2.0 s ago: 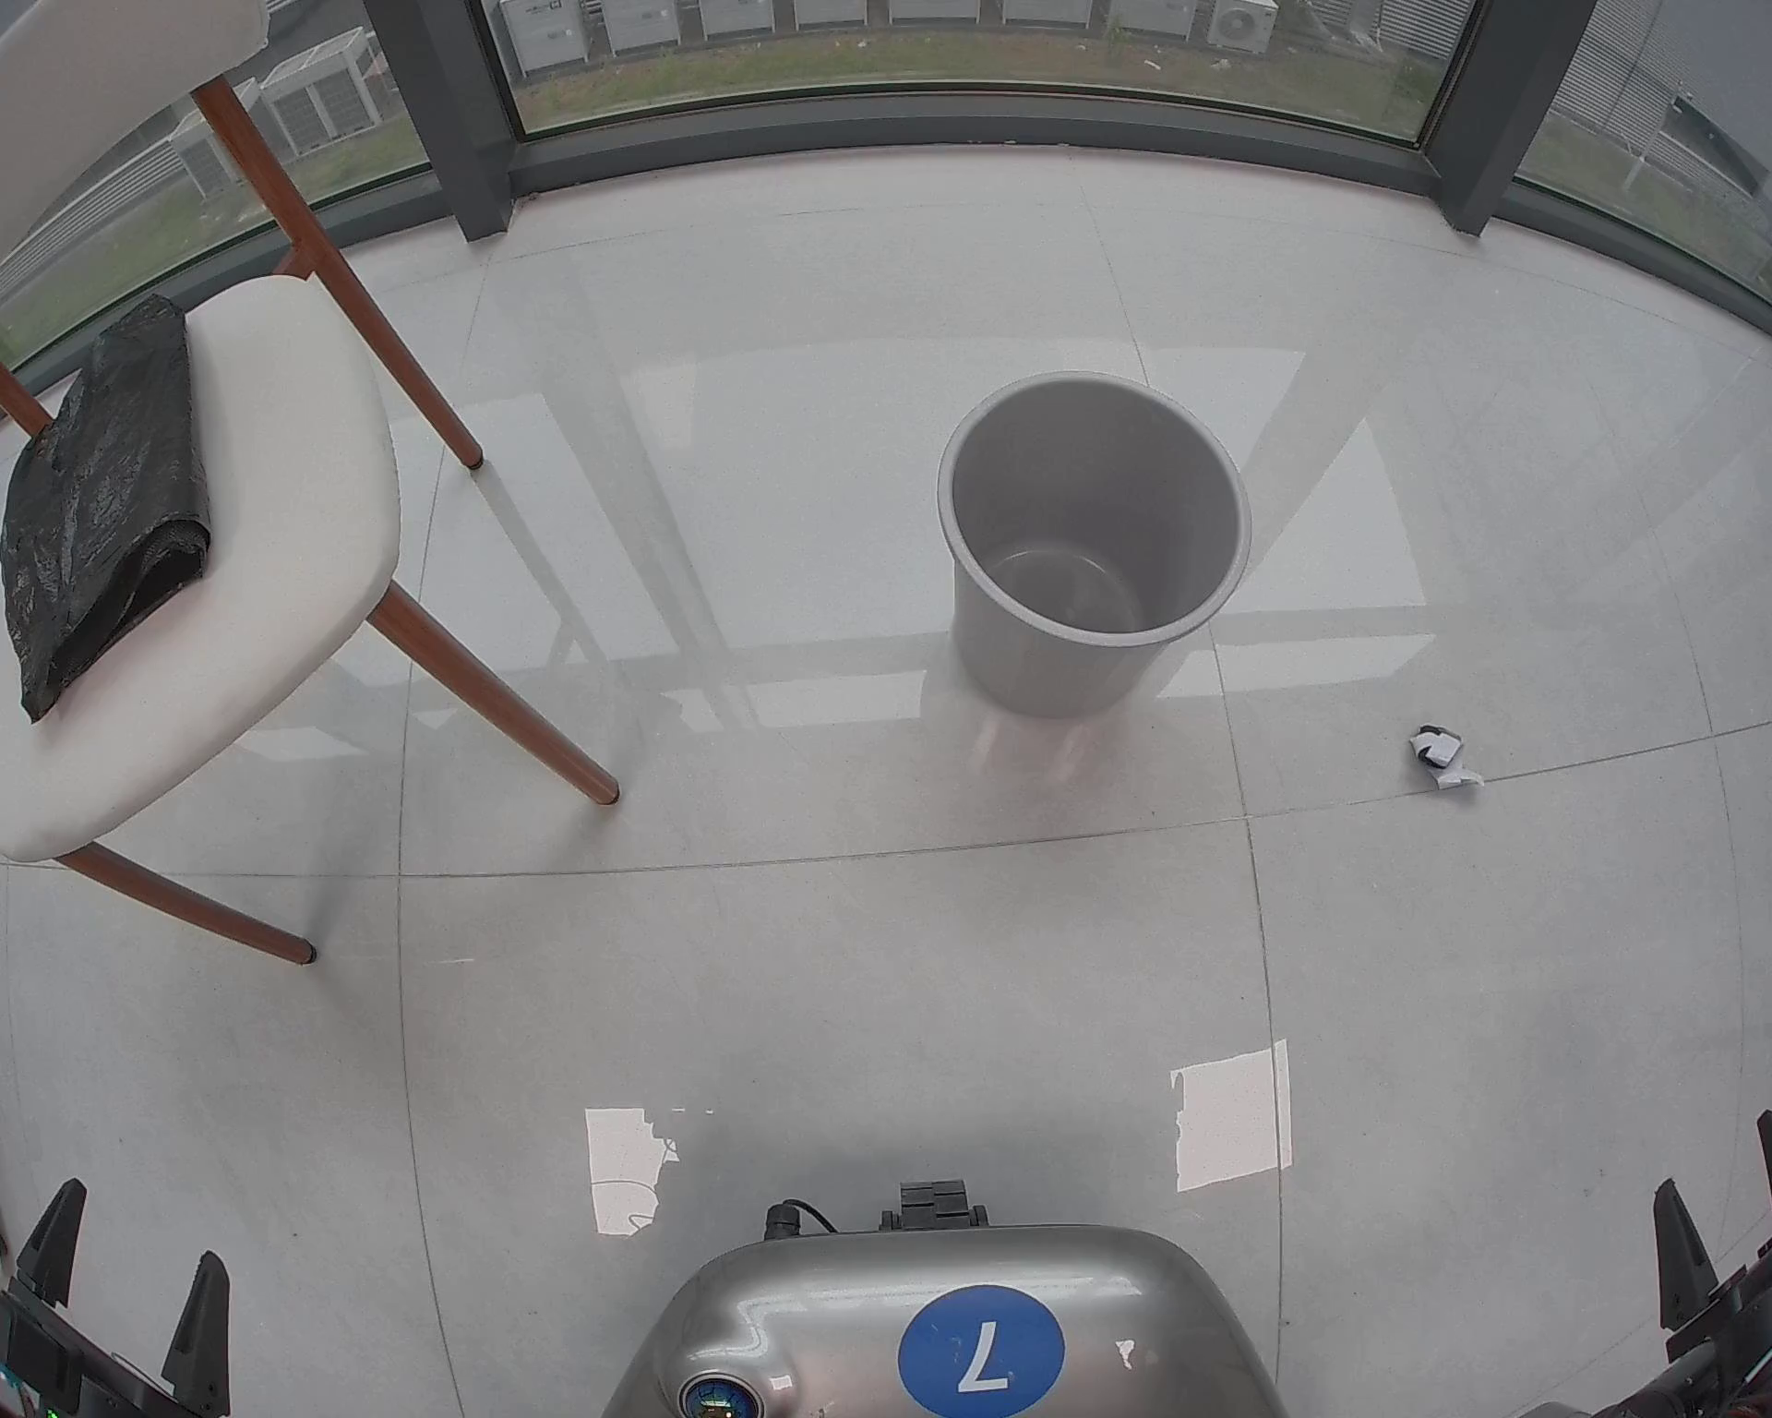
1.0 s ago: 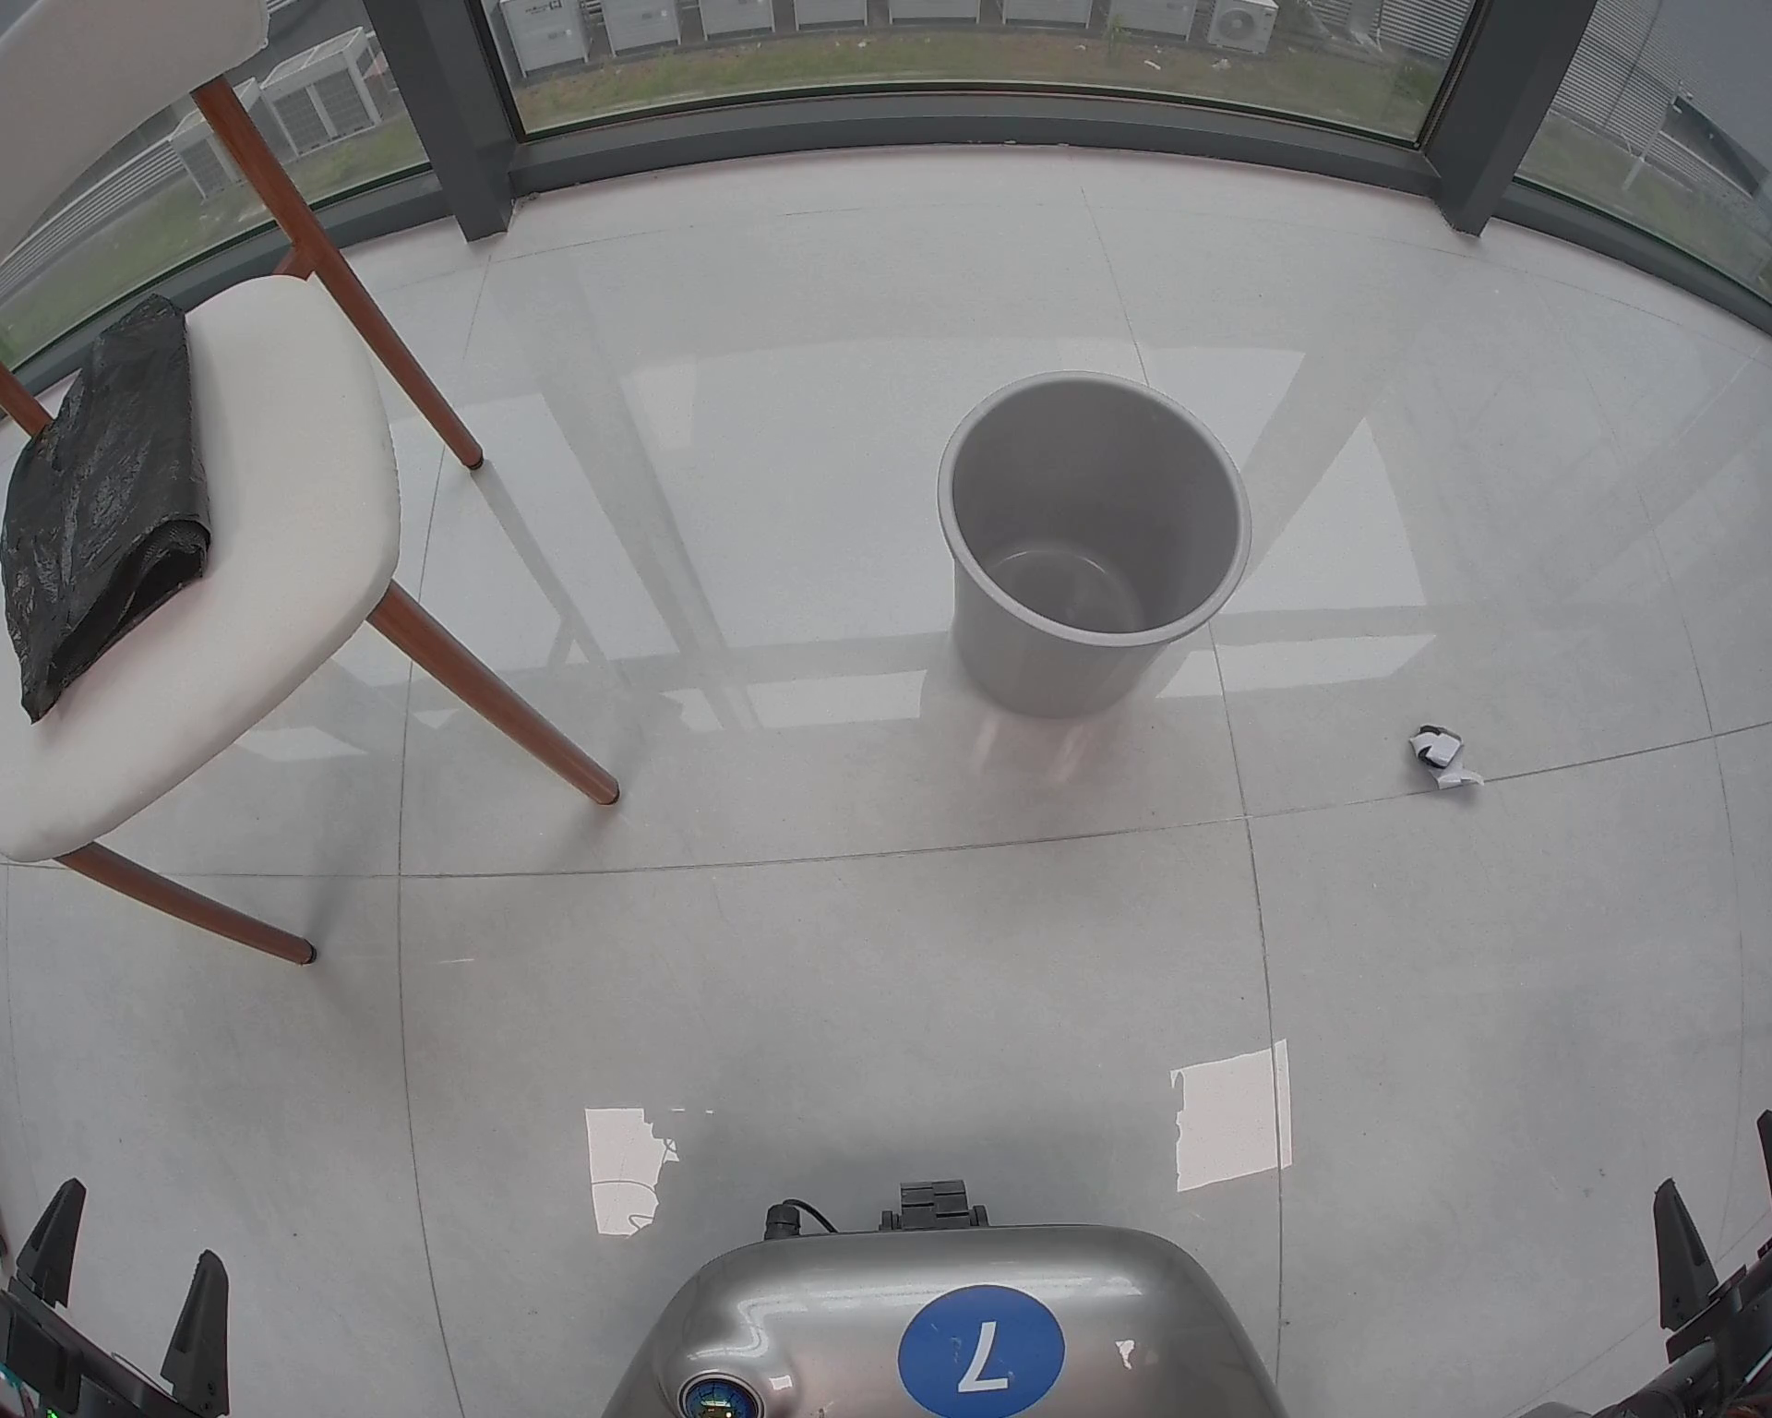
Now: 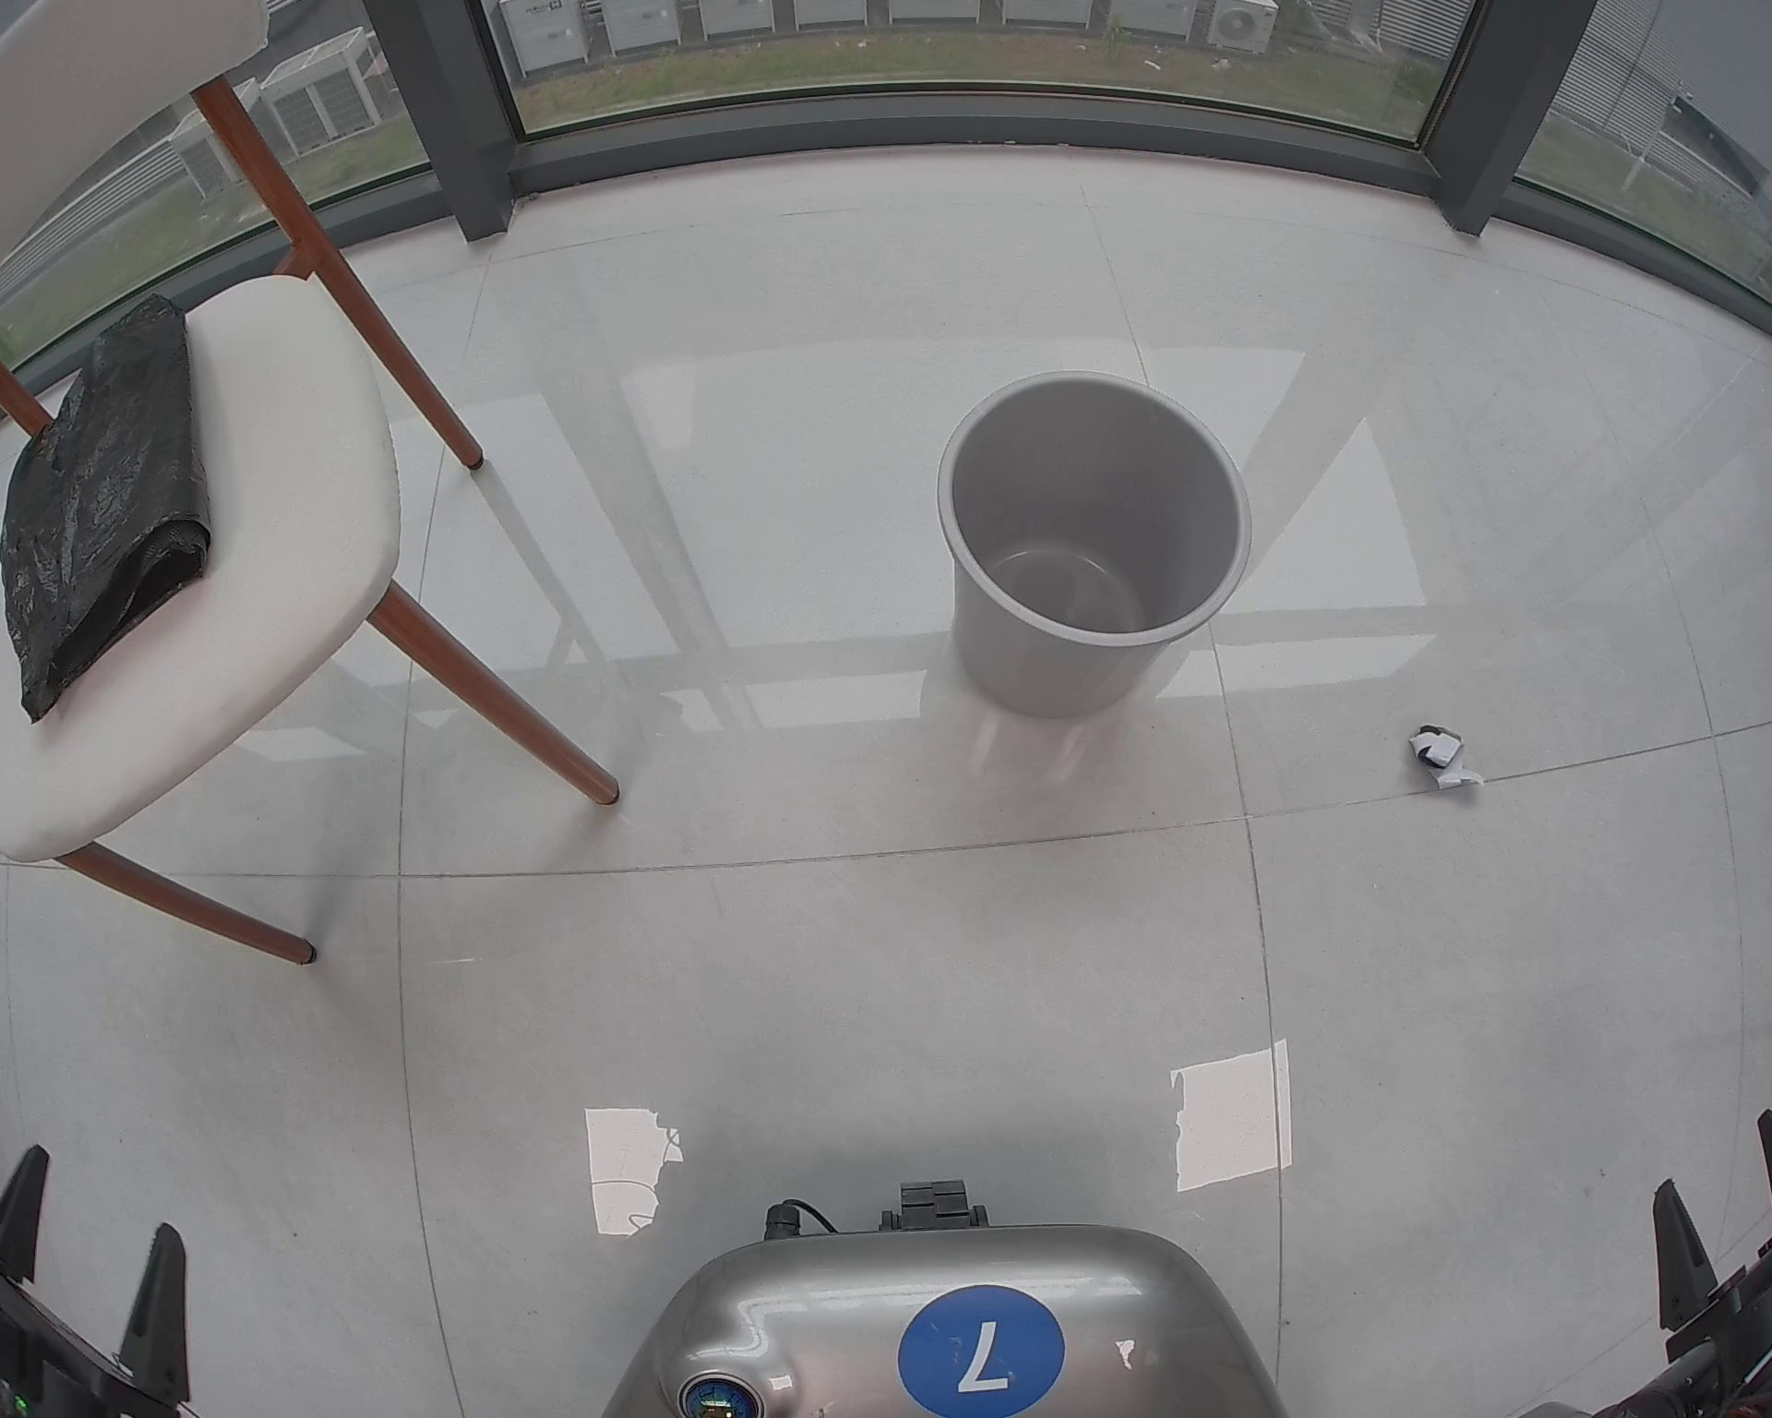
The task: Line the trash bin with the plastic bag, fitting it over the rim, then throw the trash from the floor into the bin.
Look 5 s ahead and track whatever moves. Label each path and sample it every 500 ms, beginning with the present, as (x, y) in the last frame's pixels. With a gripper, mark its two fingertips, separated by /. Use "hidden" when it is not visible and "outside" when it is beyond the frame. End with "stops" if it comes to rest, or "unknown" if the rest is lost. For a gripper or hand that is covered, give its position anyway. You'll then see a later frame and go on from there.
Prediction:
black plastic bag: (105, 499) (105, 499) (105, 499) (105, 499) (105, 499) (105, 499) (105, 499) (105, 499) (105, 499) (111, 498) (158, 491)
robot's left gripper: (61, 1165)/(187, 1240) (73, 1080)/(106, 1074) (169, 804)/(170, 642) (202, 677)/(190, 499) (160, 627)/(159, 457) (165, 623)/(166, 456) (109, 618)/(129, 464) (131, 675)/(137, 518) (120, 641)/(120, 480) stops

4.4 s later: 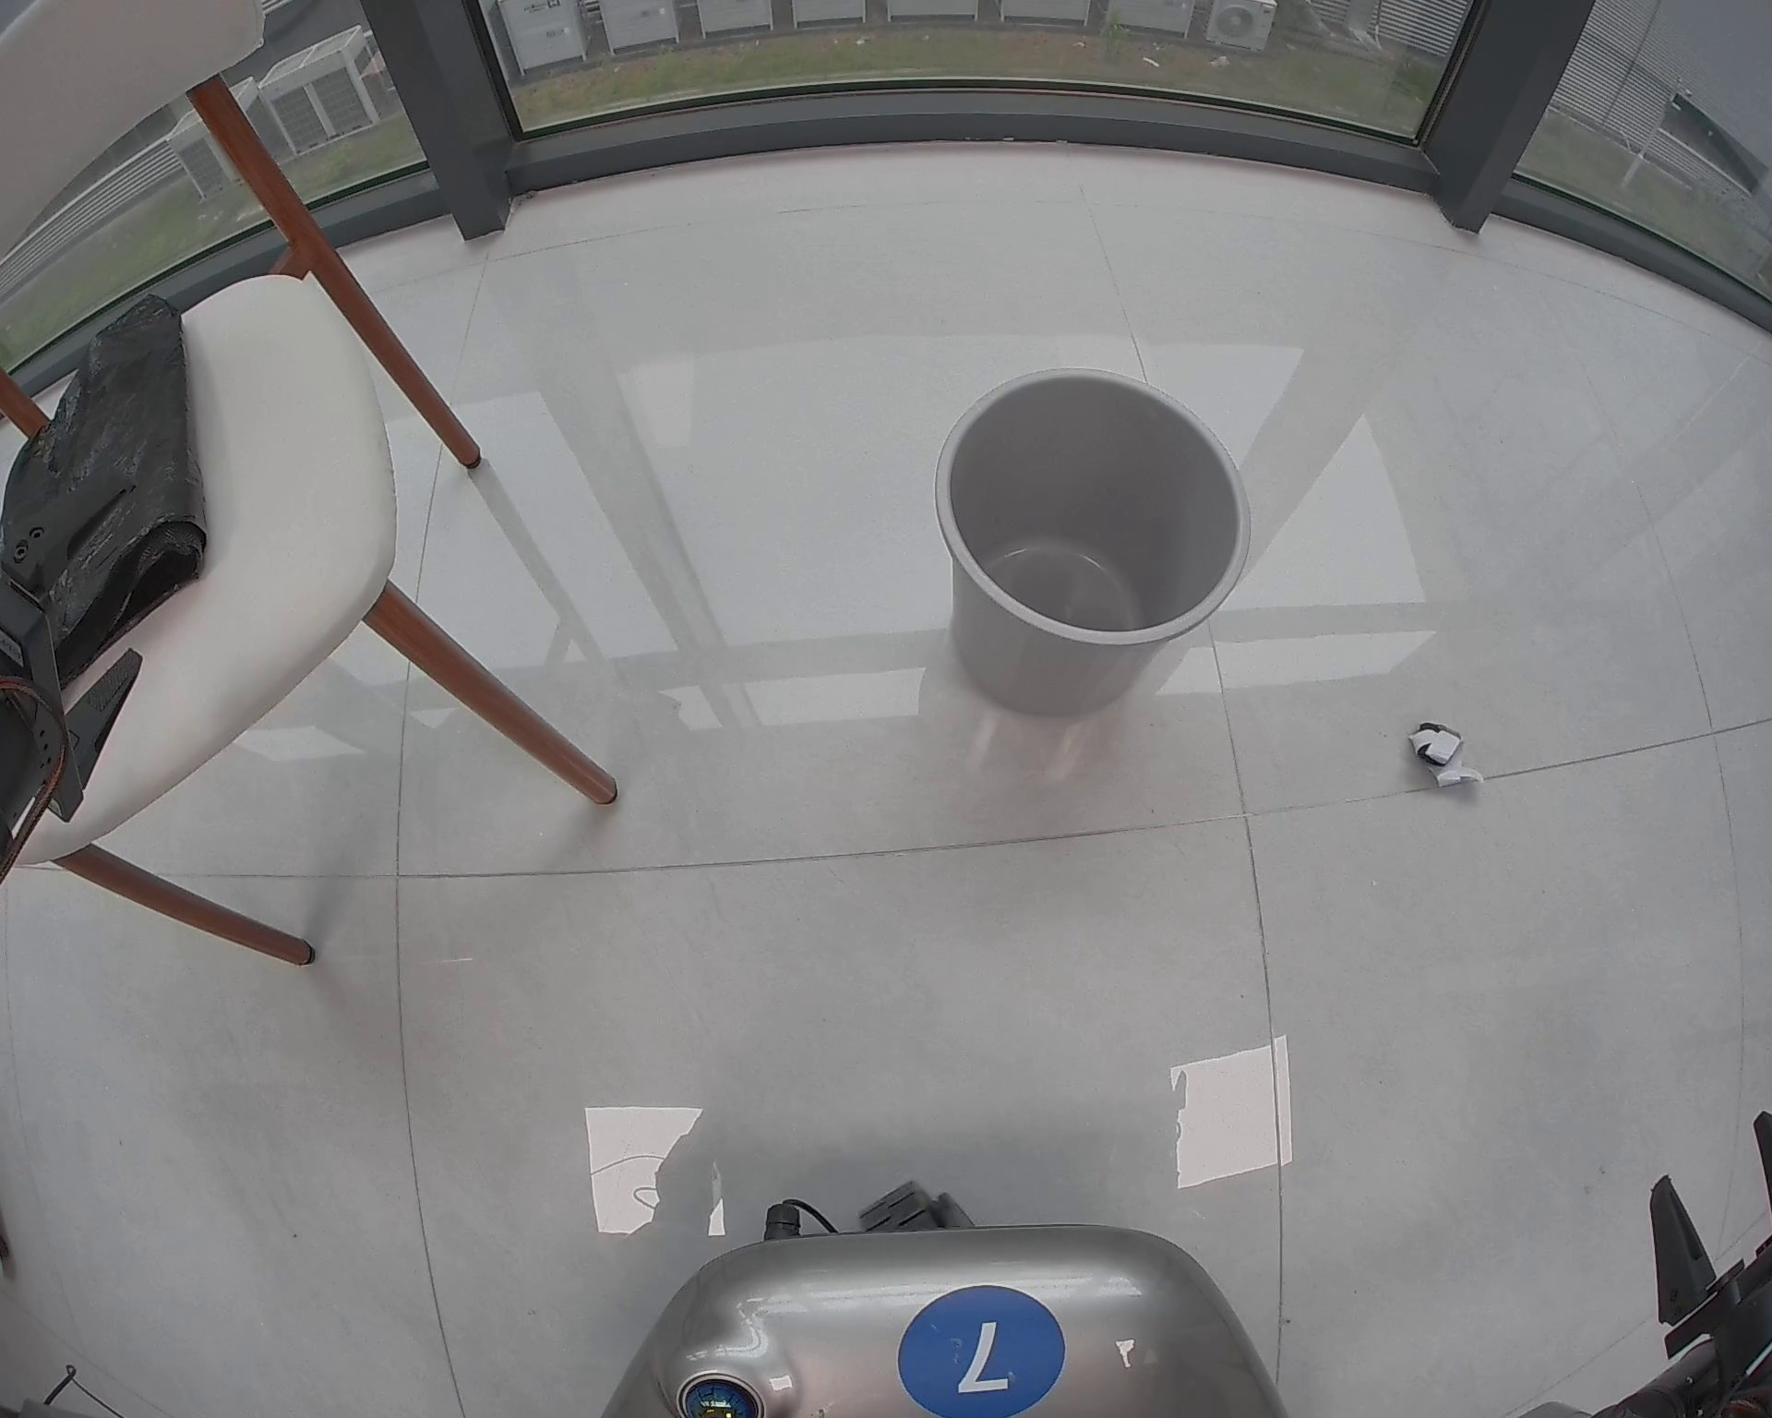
black plastic bag: (105, 499) (152, 492) (198, 485) (238, 481) (250, 487) (255, 491) (255, 492) (255, 488) (255, 484) stops
robot's left gripper: (134, 654)/(126, 487) (129, 654)/(119, 485) (129, 658)/(119, 489) (163, 673)/(146, 500) (307, 681)/(253, 467) (370, 626)/(346, 428) (416, 574)/(408, 391) (401, 544)/(394, 362) (352, 556)/(353, 381) (320, 540)/(312, 365) (312, 467)/(311, 446)

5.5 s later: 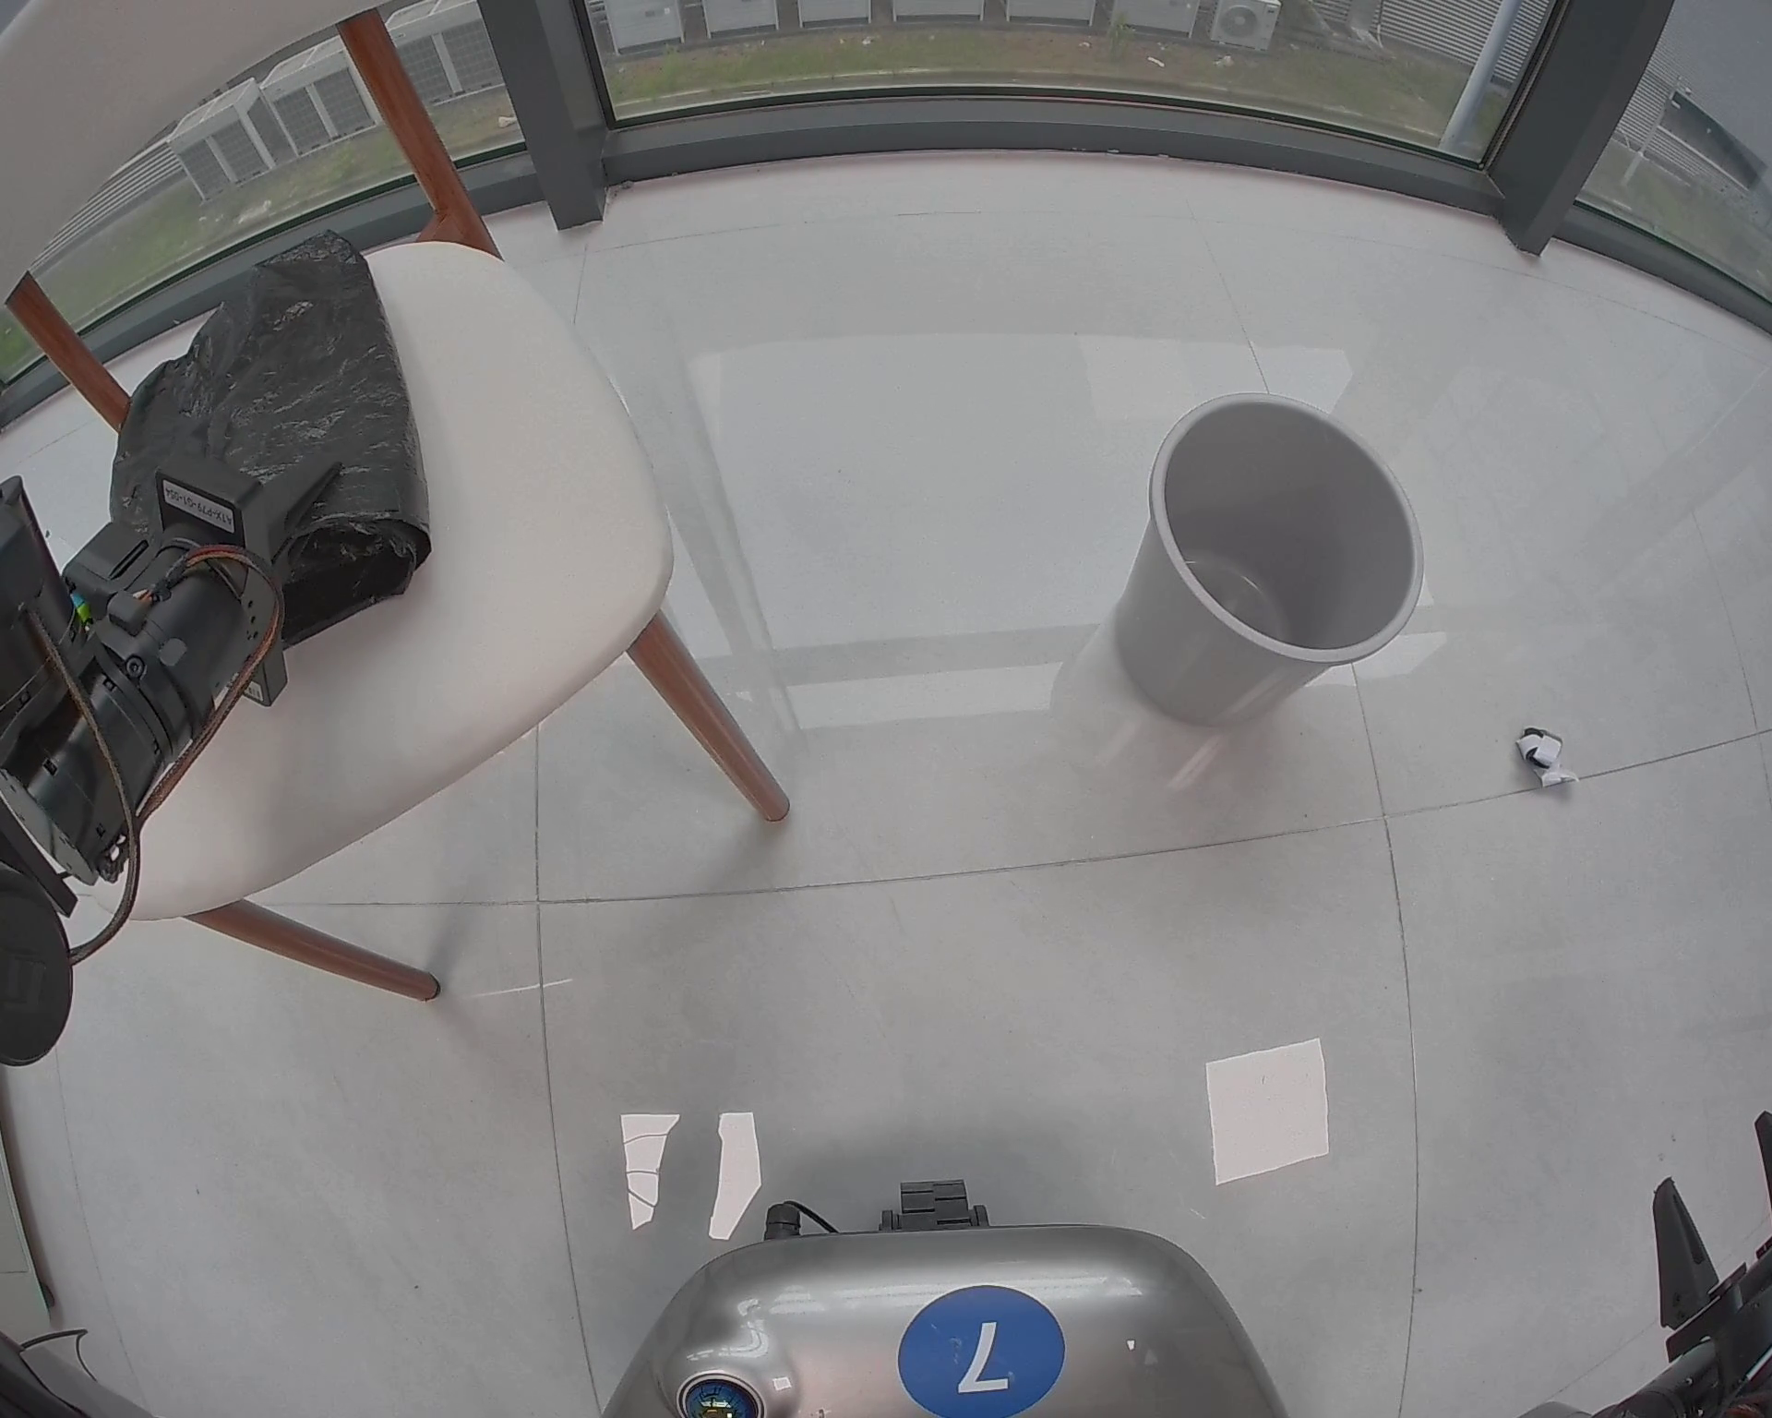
black plastic bag: (274, 457) (274, 429) (280, 346) (292, 382) (389, 441) (480, 442) (563, 507) (559, 511) (591, 500) (608, 530) (632, 525)
robot's left gripper: (332, 475)/(332, 465) (285, 385)/(283, 375) (196, 390)/(190, 377) (167, 414)/(161, 401) (204, 434)/(196, 420) (302, 409)/(296, 395) (394, 486)/(388, 473) (422, 503)/(417, 490) (427, 504)/(423, 492) (426, 510)/(422, 498) (428, 519)/(424, 507)

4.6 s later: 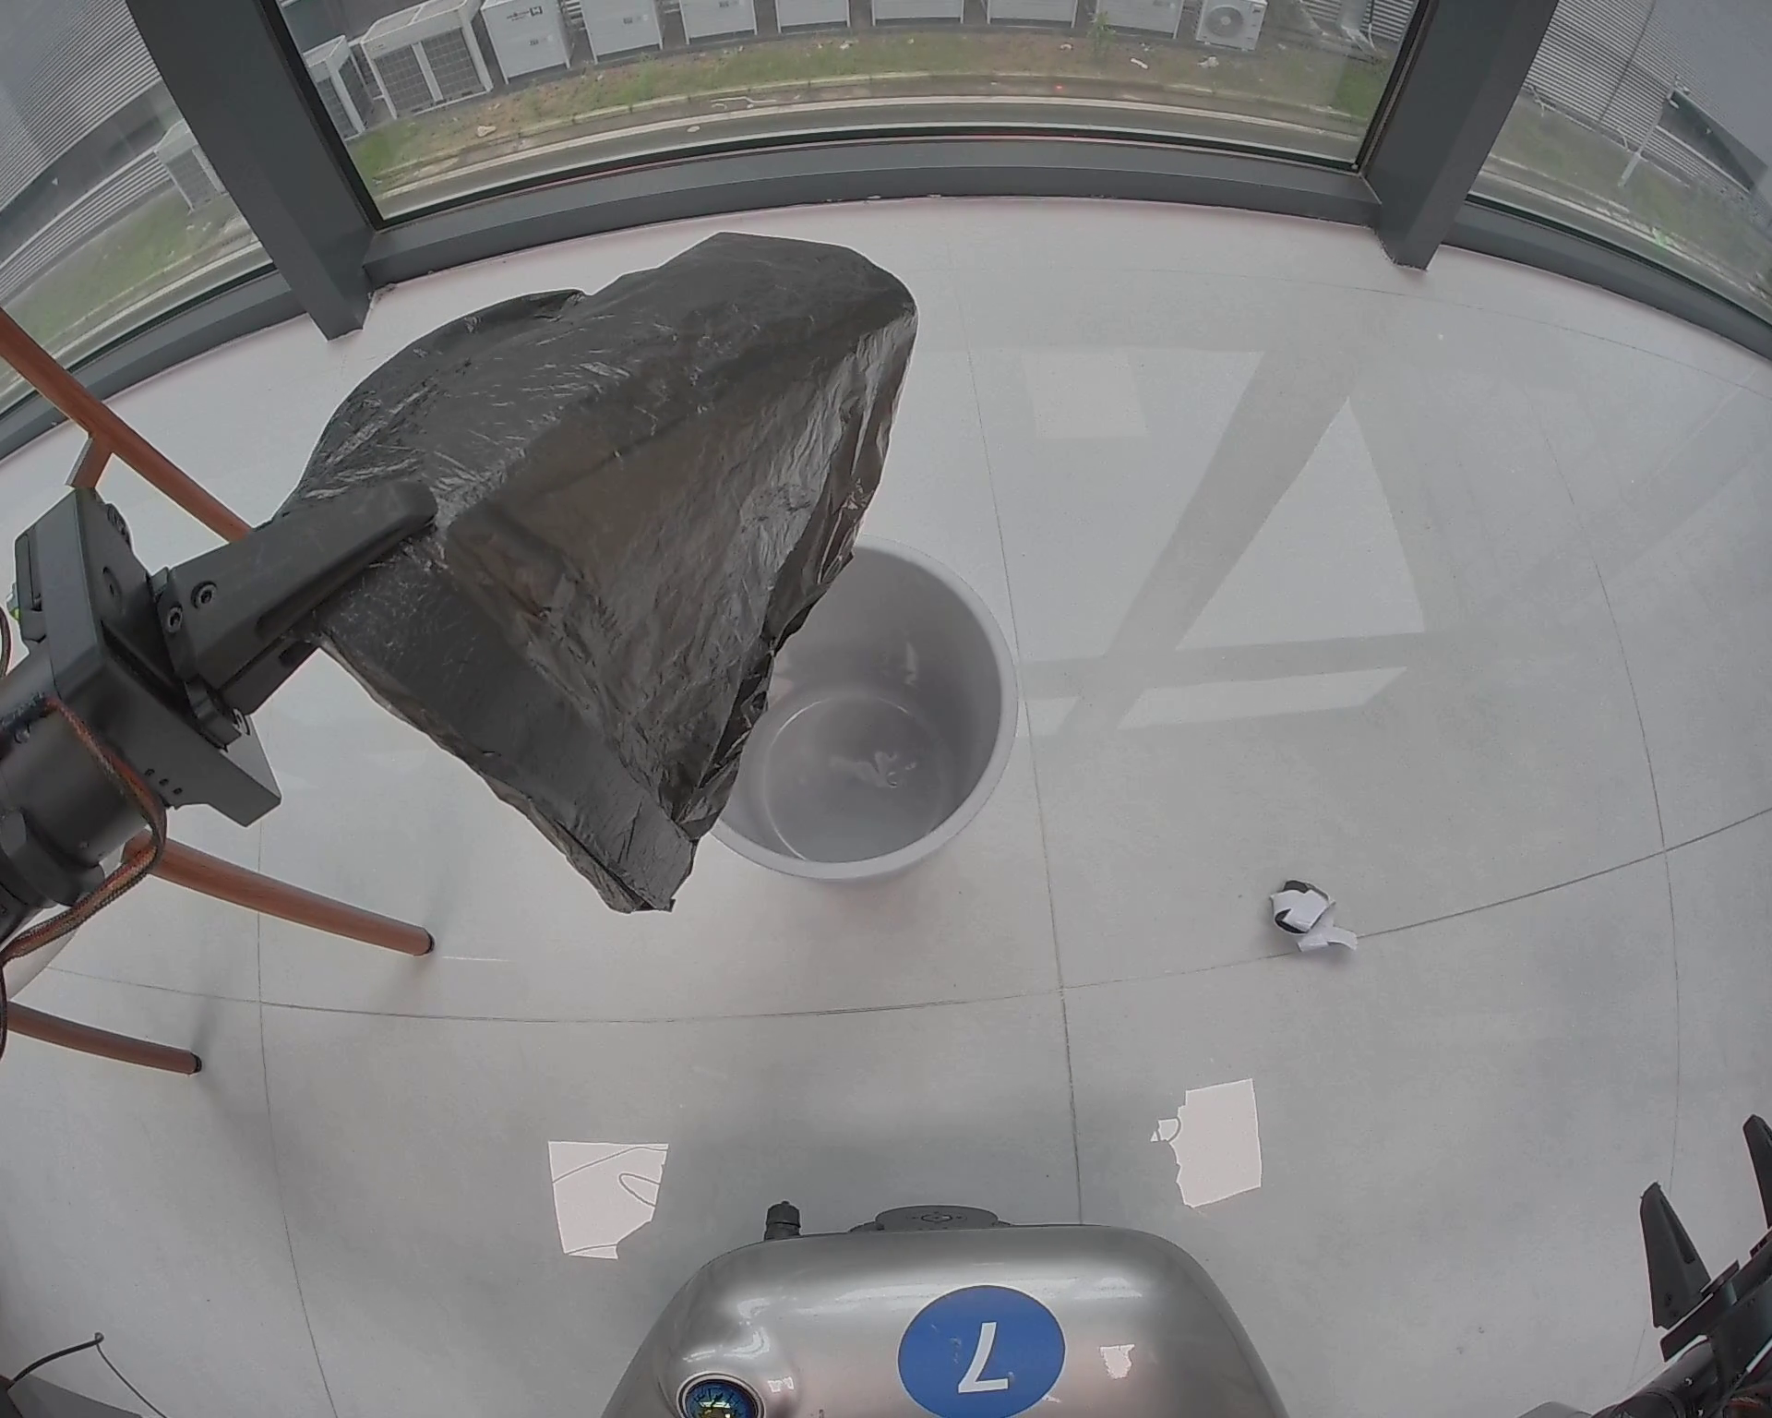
black plastic bag: (609, 537) (638, 522) (667, 507) (718, 523) (800, 517) (844, 502) (856, 499) (897, 499) (940, 506) (957, 518) (960, 518)
robot's left gripper: (426, 511)/(422, 499) (428, 518)/(424, 507) (511, 519)/(509, 510) (655, 569)/(658, 562) (792, 504)/(798, 496) (838, 479)/(846, 470) (887, 474)/(897, 465) (965, 471)/(976, 463) (1016, 504)/(1027, 496) stops
robot's right gripper: (1658, 1183)/(1751, 1125) (1658, 1183)/(1751, 1125) (1653, 1191)/(1748, 1124) (1736, 1085)/outside (1643, 891)/(1691, 863) (1416, 859)/(1502, 775) (1210, 836)/(1344, 732) (1029, 772)/(1203, 682) (942, 801)/(1131, 714) (987, 700)/(1170, 645) (928, 722)/(1120, 657)

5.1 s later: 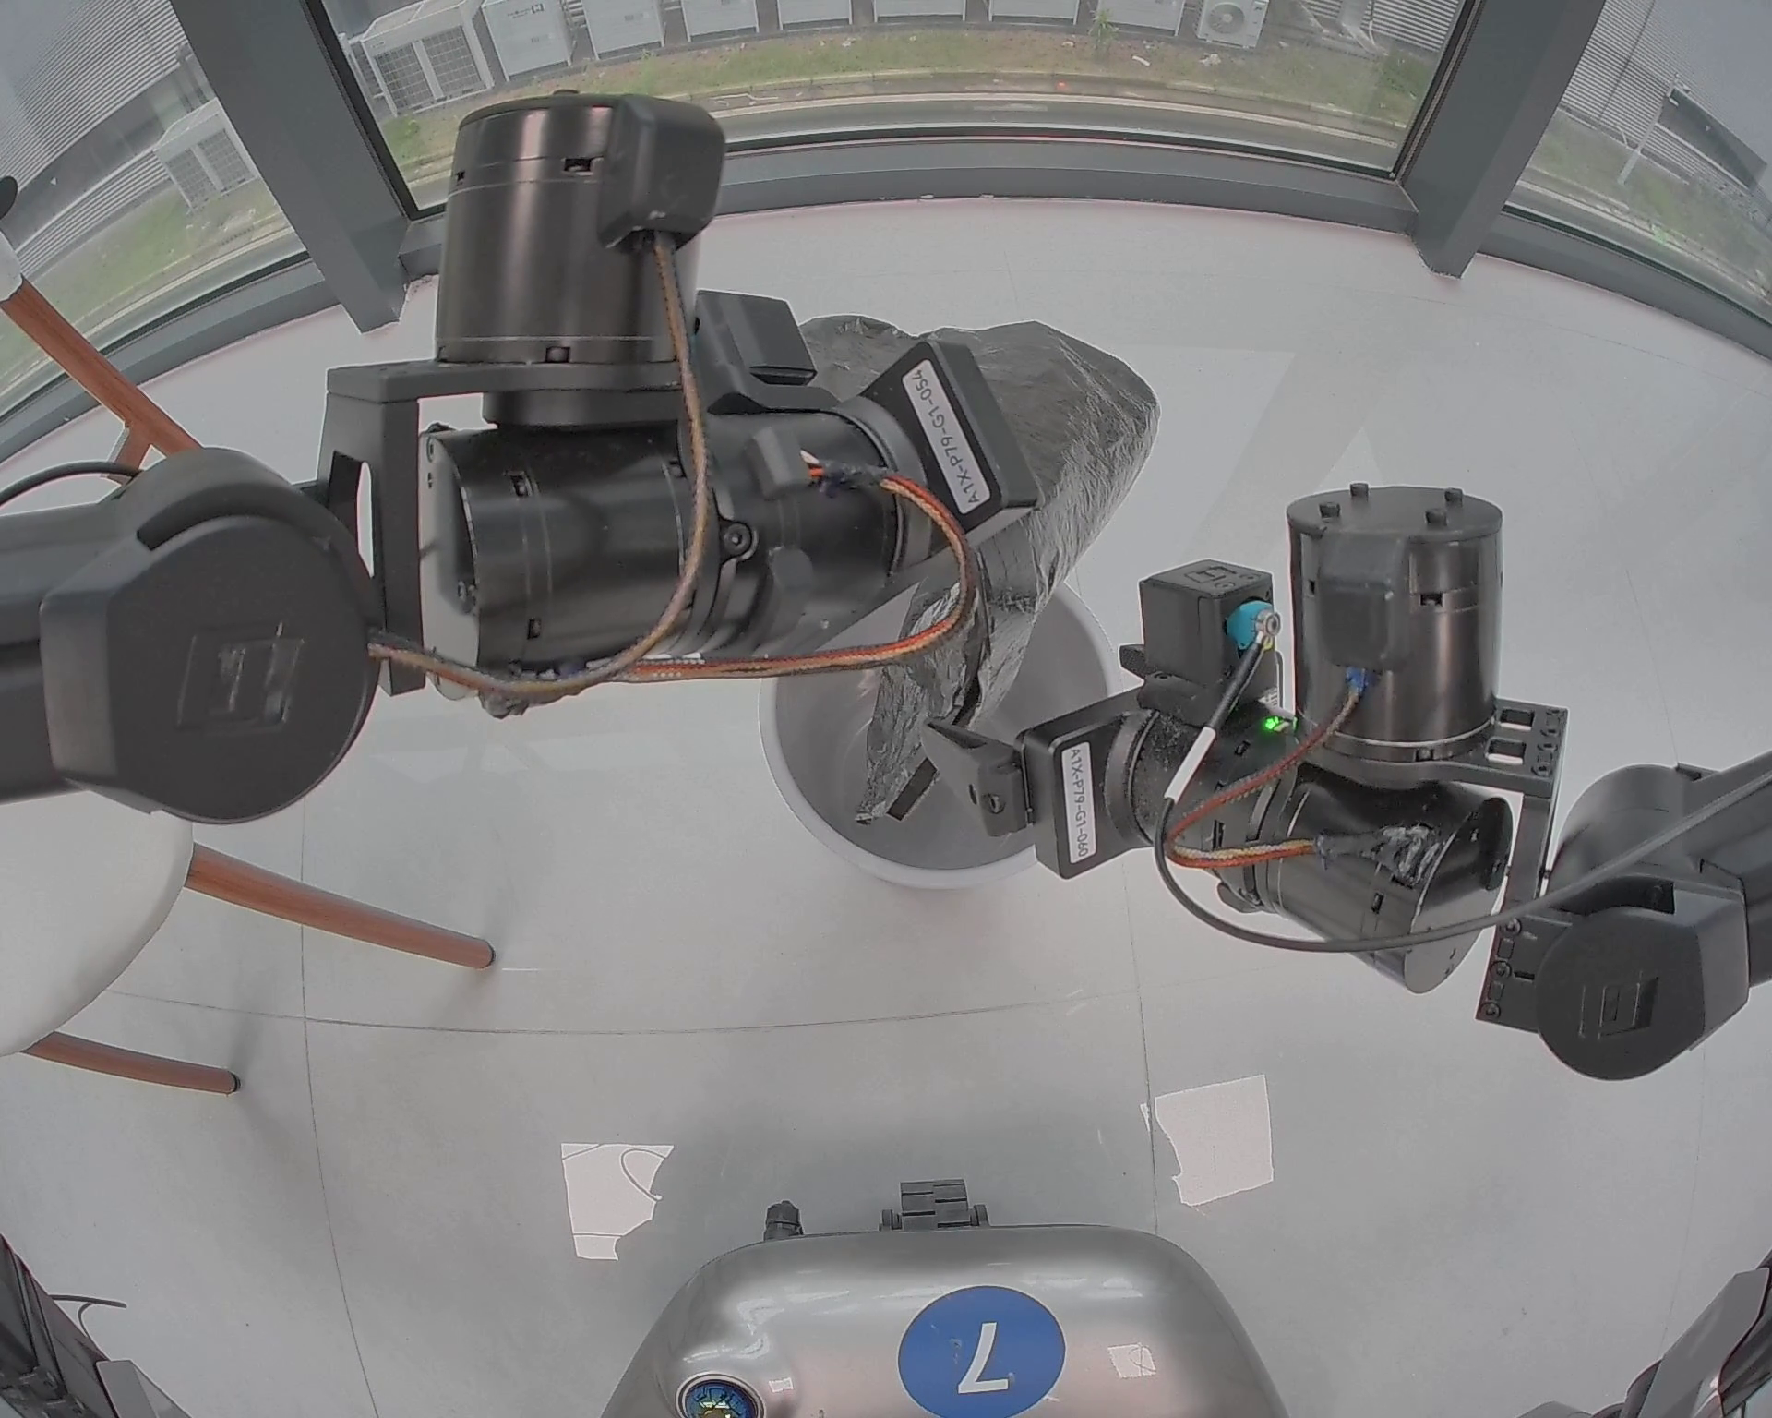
black plastic bag: (961, 518) (968, 498) (974, 484) (971, 492) (967, 499) (959, 497) (952, 492) (946, 486) (954, 494) stops
robot's right gripper: (932, 719)/(1124, 656) (995, 675)/(1178, 628) (996, 690)/(1179, 640) (1005, 692)/(1189, 641) (1012, 688)/(1196, 637) (1023, 668)/(1207, 621) (1035, 680)/(1219, 630) (1035, 703)/(1213, 651) (991, 739)/(1172, 678) (1015, 709)/(1190, 657) (992, 713)/(1171, 658)

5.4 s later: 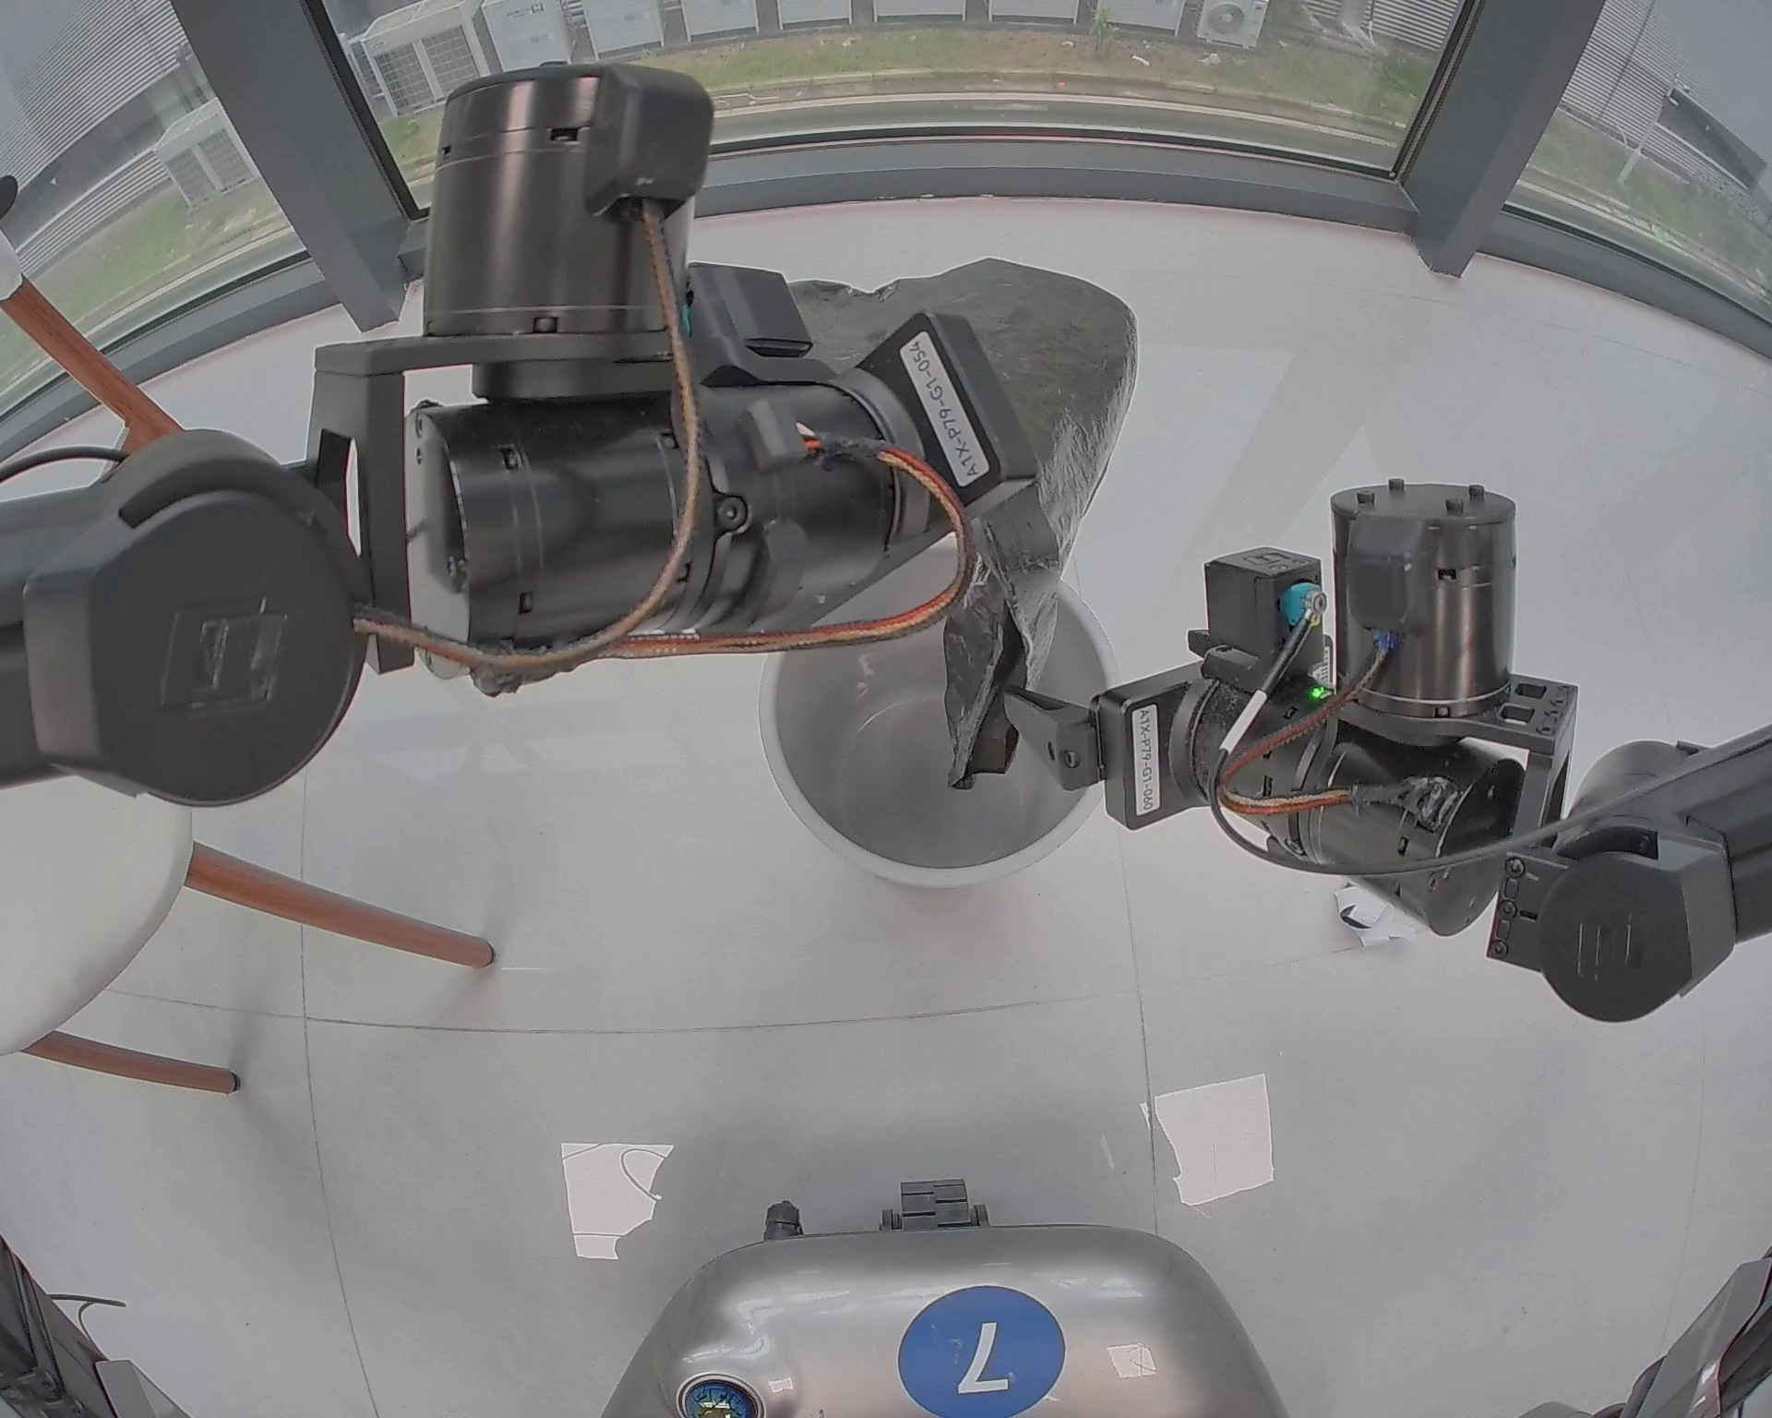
black plastic bag: (969, 471) (997, 449) (976, 478) (987, 487) (1019, 499) (969, 485) (963, 465) (999, 490) (1030, 526) (1029, 588) (1019, 623)
robot's left gripper: (1022, 478)/(1033, 471) (1029, 487)/(1039, 480) (1030, 494)/(1041, 487) (1020, 485)/(1031, 478) (1017, 484)/(1028, 477) (1018, 485)/(1029, 478) (1018, 483)/(1029, 476) (1019, 490)/(1030, 483) (1019, 494)/(1030, 487) (1007, 552)/(1018, 545) (1017, 636)/(1029, 629)
robot's right gripper: (1016, 688)/(1191, 640) (1023, 615)/(1203, 578) (992, 608)/(1181, 562) (1051, 657)/(1236, 607) (1118, 631)/(1296, 587) (1093, 638)/(1279, 585) (1128, 616)/(1306, 570) (1124, 595)/(1297, 553) (1203, 592)/(1218, 588) (1214, 639)/(1222, 637) (1128, 699)/(1137, 697)

